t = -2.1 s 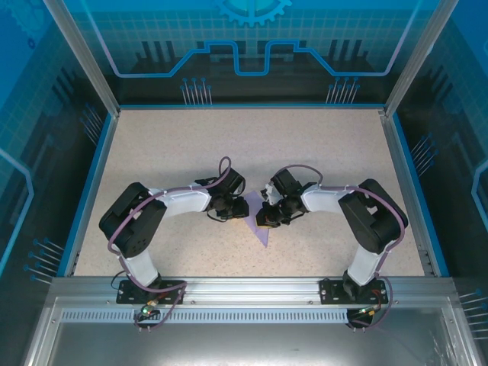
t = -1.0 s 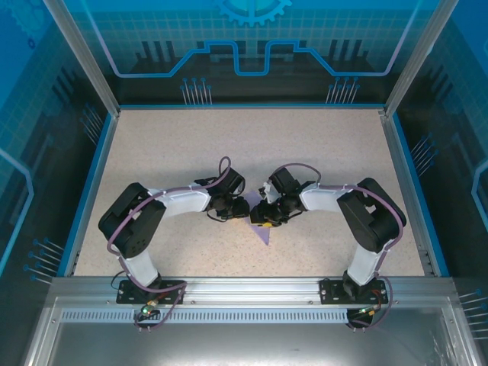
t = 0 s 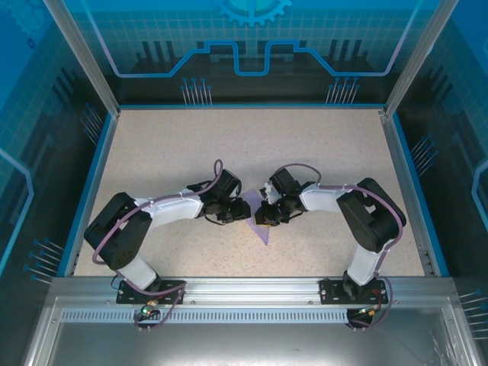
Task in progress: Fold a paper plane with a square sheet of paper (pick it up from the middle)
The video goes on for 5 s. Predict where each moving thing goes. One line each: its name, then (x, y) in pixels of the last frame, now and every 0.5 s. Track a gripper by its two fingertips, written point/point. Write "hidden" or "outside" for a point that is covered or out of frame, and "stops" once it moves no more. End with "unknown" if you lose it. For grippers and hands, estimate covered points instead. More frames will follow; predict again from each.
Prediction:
robot's left gripper: (243, 217)/(248, 216) (249, 222)/(252, 222) (251, 223)/(253, 223) (252, 223)/(254, 223) (250, 226)/(252, 226) (250, 227)/(252, 226) (251, 225)/(253, 225) stops
robot's right gripper: (256, 224)/(257, 224) (257, 225)/(258, 225) (257, 225)/(258, 225) (257, 225)/(258, 225) (258, 225)/(258, 225) (258, 225)/(258, 225) (260, 222)/(263, 223) (267, 222)/(269, 223) (267, 224)/(269, 224) (269, 223)/(271, 223) (269, 217)/(271, 218)

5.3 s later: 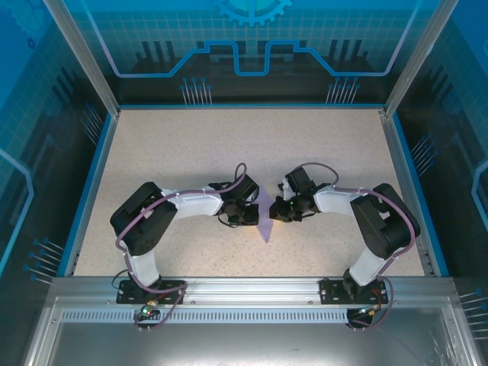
robot's right gripper: (271, 217)/(273, 217) (275, 213)/(277, 214) (273, 208)/(275, 208) (269, 211)/(270, 211) (272, 209)/(273, 210) (276, 205)/(278, 205) (266, 225)/(268, 225) (269, 230)/(270, 230) stops

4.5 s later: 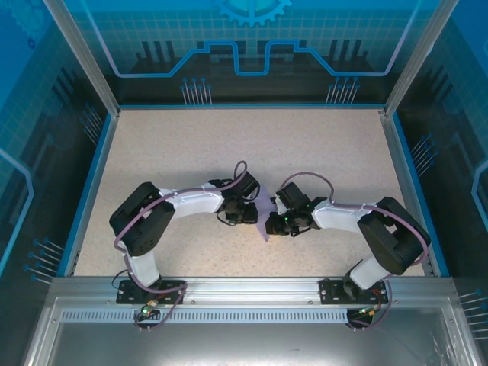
robot's left gripper: (248, 221)/(253, 221) (255, 216)/(258, 216) (257, 221)/(259, 221) stops
robot's right gripper: (268, 231)/(269, 231) (268, 231)/(268, 231) (266, 231)/(267, 231) (267, 232)/(268, 232) (264, 233)/(266, 233) (263, 237)/(265, 237) (263, 237)/(265, 237) (261, 241)/(263, 241) (262, 241)/(264, 241) (261, 233)/(263, 233) (265, 233)/(267, 233)

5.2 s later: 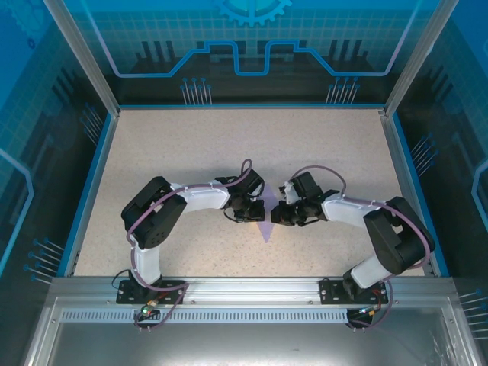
robot's right gripper: (271, 220)/(272, 220) (272, 212)/(273, 212) (278, 208)/(280, 208) (279, 203)/(285, 205) (275, 206)/(282, 209) (272, 206)/(278, 209) (272, 206)/(278, 209) (271, 204)/(278, 207) (272, 204)/(278, 207) (271, 204)/(275, 206) (266, 208)/(269, 208)

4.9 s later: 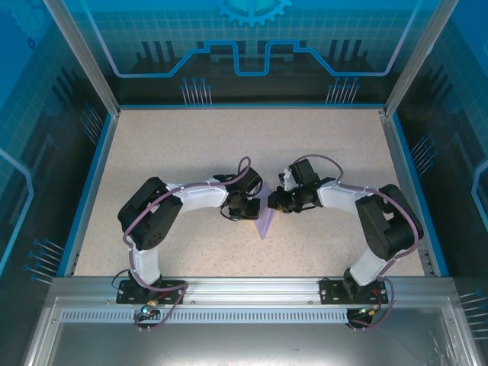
robot's right gripper: (268, 206)/(270, 207) (265, 212)/(267, 212) (268, 214)/(269, 214) (265, 214)/(266, 214) (260, 212)/(261, 213) (259, 214)/(260, 214) (259, 214)/(260, 214) (257, 214)/(258, 215) stops

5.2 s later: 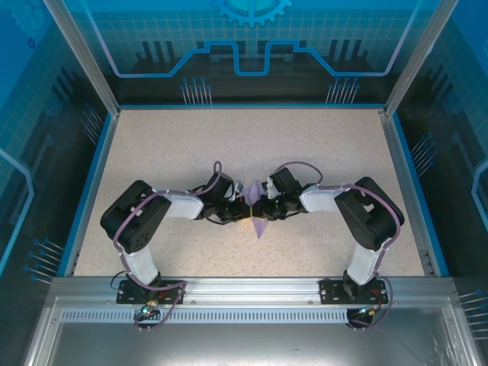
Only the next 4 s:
robot's left gripper: (250, 216)/(250, 216) (245, 213)/(245, 213) (246, 199)/(246, 199) (250, 206)/(250, 206) (252, 208)/(252, 208) stops

